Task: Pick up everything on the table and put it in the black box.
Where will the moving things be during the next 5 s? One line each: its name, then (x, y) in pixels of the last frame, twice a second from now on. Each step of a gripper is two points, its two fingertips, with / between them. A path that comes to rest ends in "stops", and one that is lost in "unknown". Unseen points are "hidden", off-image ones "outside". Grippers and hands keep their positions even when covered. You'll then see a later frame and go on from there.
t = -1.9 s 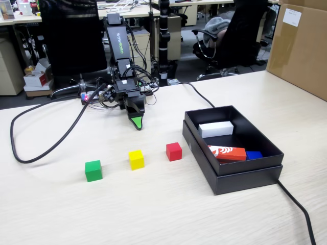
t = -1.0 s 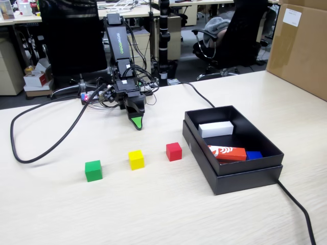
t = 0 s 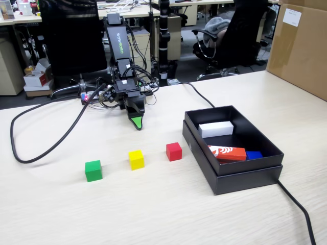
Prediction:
green cube: (93, 171) (93, 171) (93, 171) (93, 171) (93, 171) (93, 171) (93, 171) (93, 171) (93, 171) (94, 166) (107, 149)
black robot gripper: (139, 129)/(142, 112) (140, 129)/(142, 112) (140, 129)/(144, 114) (138, 120)/(142, 111) (130, 100)/(130, 95) (103, 119)/(96, 120) (92, 150)/(84, 154) (93, 164)/(86, 171) (94, 169)/(88, 175) (95, 167)/(91, 173) (107, 153)/(106, 158)

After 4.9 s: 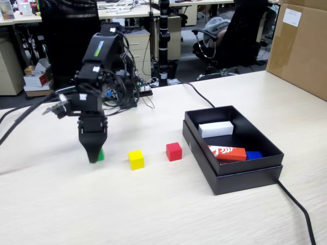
green cube: (96, 153) (139, 138) (183, 123) (206, 127) (210, 139) stops
yellow cube: (136, 160) (136, 160) (136, 160) (136, 160) (136, 160) (136, 160) (136, 160) (136, 160) (136, 160) (136, 158) (137, 136)
black robot gripper: (96, 157)/(93, 162) (138, 142)/(140, 146) (180, 127)/(188, 130) (199, 121)/(210, 122) (189, 114)/(201, 111) (165, 106)/(177, 97) (148, 128)/(158, 126) (132, 149)/(139, 155) (133, 158)/(138, 165) (133, 160)/(138, 166) (136, 140)/(140, 144)

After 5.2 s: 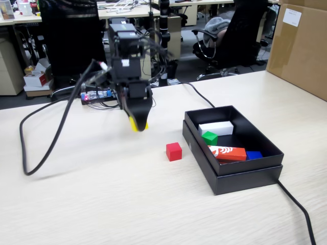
yellow cube: (138, 122) (192, 89) (215, 108) (227, 130) (232, 141) stops
black robot gripper: (137, 128)/(141, 130) (188, 95)/(200, 93) (210, 112)/(223, 112) (215, 127)/(229, 129) (206, 128)/(221, 128) (188, 117)/(202, 112) (170, 124)/(182, 127) (167, 133)/(177, 138) (169, 144)/(178, 149) (169, 147)/(177, 152) (170, 151)/(176, 156)

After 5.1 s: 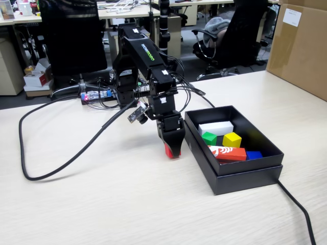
red cube: (173, 150) (179, 111) (201, 98) (215, 114) (222, 130) (229, 134) stops
black robot gripper: (170, 152)/(176, 157) (175, 115)/(183, 118) (197, 102)/(208, 103) (211, 117)/(223, 118) (214, 127)/(227, 128) (195, 113)/(212, 107) (142, 125)/(147, 123) (136, 130)/(141, 122) (136, 131)/(138, 114) (138, 130)/(139, 113) (138, 130)/(141, 113)

